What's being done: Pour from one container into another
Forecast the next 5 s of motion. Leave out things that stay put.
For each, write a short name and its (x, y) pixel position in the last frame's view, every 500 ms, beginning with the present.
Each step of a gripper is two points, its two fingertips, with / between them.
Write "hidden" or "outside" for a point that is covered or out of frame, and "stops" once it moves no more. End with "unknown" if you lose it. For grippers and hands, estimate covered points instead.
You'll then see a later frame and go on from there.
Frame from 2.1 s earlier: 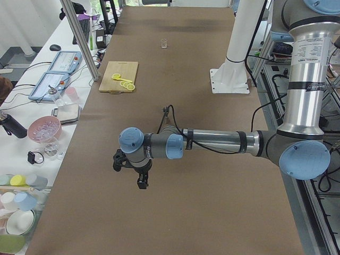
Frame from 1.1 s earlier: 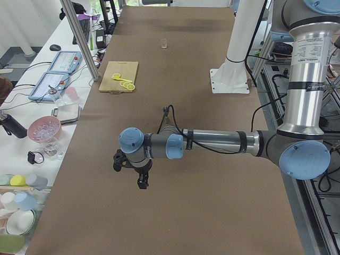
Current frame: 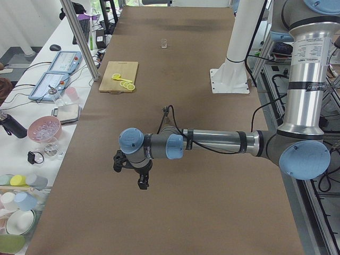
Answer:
robot's left gripper: (147, 185)/(150, 166) (147, 185)/(150, 166) (147, 185)/(150, 166) (147, 185)/(150, 167) (147, 186)/(150, 167) (147, 186)/(150, 167) (150, 188)/(153, 169) (150, 188)/(153, 169) (149, 188)/(152, 169) (149, 187)/(152, 168) (145, 175)/(147, 157)
robot's right gripper: (172, 5)/(171, 1) (172, 7)/(170, 4) (168, 9)/(166, 7) (163, 11)/(160, 9) (161, 14)/(156, 12) (161, 17)/(155, 13) (166, 22)/(159, 19) (171, 29)/(163, 27) (171, 32)/(162, 31) stops

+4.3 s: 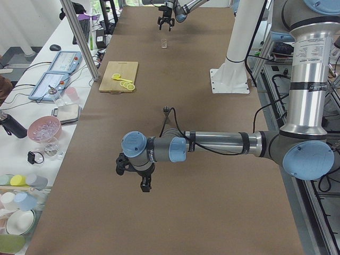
robot's left gripper: (149, 187)/(152, 169) (147, 183)/(150, 164) (143, 161)/(145, 144) (153, 127)/(151, 112) (162, 107)/(158, 94) (170, 101)/(167, 88) (175, 103)/(173, 90) (172, 108)/(171, 95) (169, 109)/(169, 96) (172, 107)/(172, 95) (176, 112)/(176, 100)
robot's right gripper: (170, 33)/(161, 31) (170, 33)/(161, 32) (170, 32)/(161, 31) (169, 32)/(160, 30) (168, 36)/(159, 33) (171, 40)/(162, 39) (173, 42)/(163, 41) (174, 43)/(164, 42) (171, 43)/(162, 42) stops

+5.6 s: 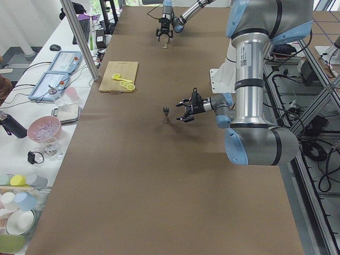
steel jigger: (166, 115) (166, 115) (166, 115) (166, 115) (166, 115) (166, 115) (166, 115) (166, 114) (165, 114) (161, 105) (156, 94)
robot's left gripper: (176, 118)/(176, 106) (176, 118)/(176, 106) (173, 120)/(173, 108) (169, 123)/(169, 111) (167, 121)/(167, 111) (165, 121)/(165, 114) (164, 119)/(164, 114) (164, 119)/(163, 114) (163, 117)/(163, 115) (160, 112)/(160, 110) (153, 101)/(153, 99)

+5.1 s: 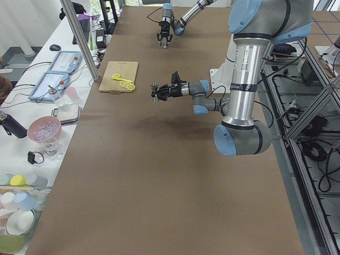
steel jigger: (155, 92) (158, 79) (162, 67) (163, 67) (164, 67) (164, 67) (165, 66) (165, 65) stops
robot's left gripper: (152, 98)/(153, 96) (153, 79)/(155, 77) (160, 71)/(161, 70) (158, 71)/(160, 70) (159, 70)/(161, 69) (163, 70)/(165, 68) (164, 68)/(166, 67) (163, 68)/(165, 66) stops
robot's right gripper: (167, 48)/(162, 47) (166, 47)/(160, 47) (163, 46)/(158, 45) (159, 44)/(154, 43) (159, 45)/(153, 43) (161, 48)/(155, 45) (165, 48)/(159, 47) (166, 45)/(160, 44) stops

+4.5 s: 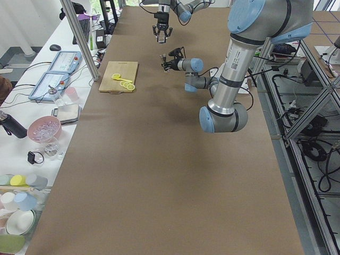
small clear glass cup: (161, 38) (159, 40) (156, 42) (156, 43) (159, 44) (162, 44) stops
robot's right gripper: (165, 44)/(159, 43) (164, 45)/(158, 44) (160, 48)/(154, 47) (160, 51)/(154, 50) (164, 51)/(157, 50) (166, 49)/(160, 49) stops

